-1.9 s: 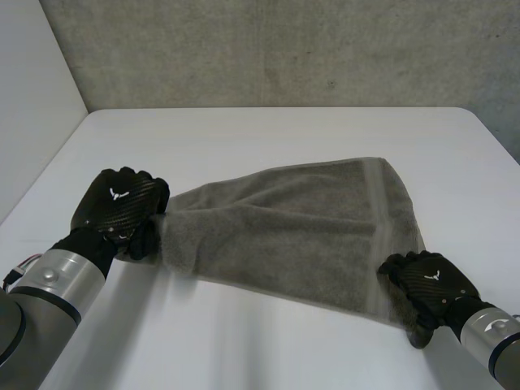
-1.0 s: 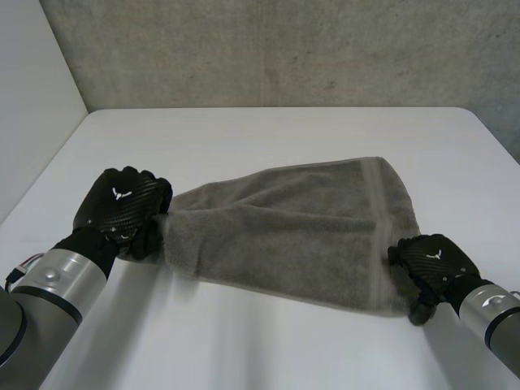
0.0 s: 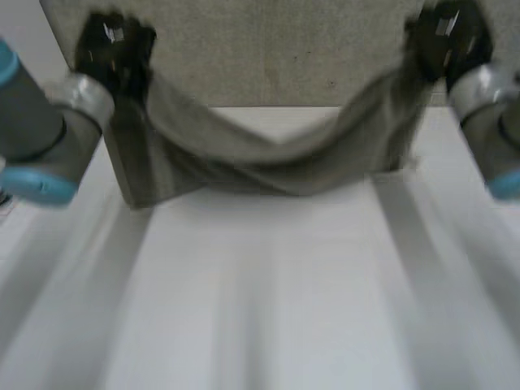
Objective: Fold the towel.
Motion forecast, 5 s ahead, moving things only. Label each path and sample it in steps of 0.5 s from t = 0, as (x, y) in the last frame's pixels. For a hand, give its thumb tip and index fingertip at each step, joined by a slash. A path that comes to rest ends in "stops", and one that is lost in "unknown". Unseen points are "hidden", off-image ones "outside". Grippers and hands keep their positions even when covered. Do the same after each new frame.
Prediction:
grey towel: (262, 148) (263, 184) (266, 214) (268, 222) (275, 219) stops
left robot hand: (140, 88)/(149, 62) (137, 177)/(150, 148) (135, 235)/(150, 204) (130, 233)/(146, 202) (147, 233)/(162, 205) (153, 227)/(171, 193) (146, 239)/(165, 208) (140, 252)/(159, 222) (136, 262)/(156, 233) (138, 256)/(160, 227) (142, 245)/(163, 216)
right robot hand: (426, 75)/(411, 49) (419, 170)/(400, 141) (427, 235)/(407, 205) (455, 242)/(440, 214) (453, 247)/(437, 219) (450, 252)/(434, 224) (448, 255)/(432, 227) (447, 258)/(430, 229) (445, 260)/(428, 232) stops

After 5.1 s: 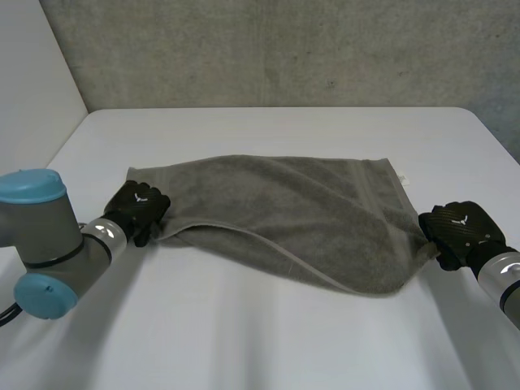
grey towel: (277, 219) (277, 219) (277, 218) (277, 215) (276, 222) (275, 229) (278, 221) (278, 219) (278, 221) (278, 222) (321, 224)
left robot hand: (143, 242)/(163, 214) (146, 239)/(167, 211) (142, 241)/(162, 214) (128, 224)/(145, 199) (120, 213)/(133, 193) (112, 202)/(122, 186) (133, 197)/(139, 179) (132, 193)/(136, 172) (130, 195)/(131, 128) (144, 214)/(148, 130) (150, 223)/(157, 135)
right robot hand: (443, 262)/(426, 234) (441, 263)/(424, 234) (442, 258)/(424, 229) (452, 234)/(434, 207) (444, 227)/(425, 203) (435, 219)/(416, 198) (426, 189)/(417, 167) (424, 197)/(415, 172) (443, 174)/(434, 113) (431, 222)/(413, 174) (477, 219)/(462, 189)

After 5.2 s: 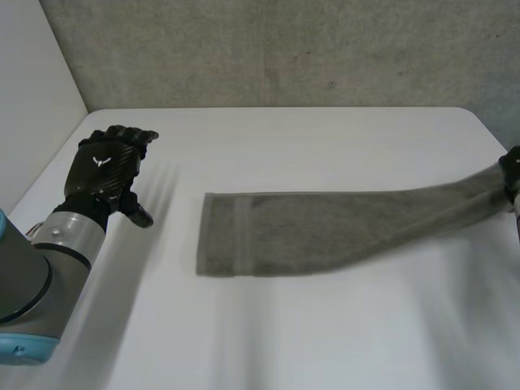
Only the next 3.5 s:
grey towel: (349, 225) (308, 225) (280, 233) (280, 236) (294, 244) (295, 252) (283, 254) (283, 254)
left robot hand: (149, 223)/(156, 135) (153, 205)/(161, 113) (194, 216)/(210, 124) (227, 256)/(246, 174) (196, 234)/(208, 148) (175, 204)/(181, 111) (197, 216)/(201, 125) (235, 247)/(245, 161)
right robot hand: (513, 200)/(503, 174) (320, 174)/(304, 143) (287, 243)/(268, 202) (371, 274)/(346, 231) (364, 243)/(343, 208) (314, 245)/(290, 206) (284, 274)/(255, 220) (340, 262)/(311, 190)

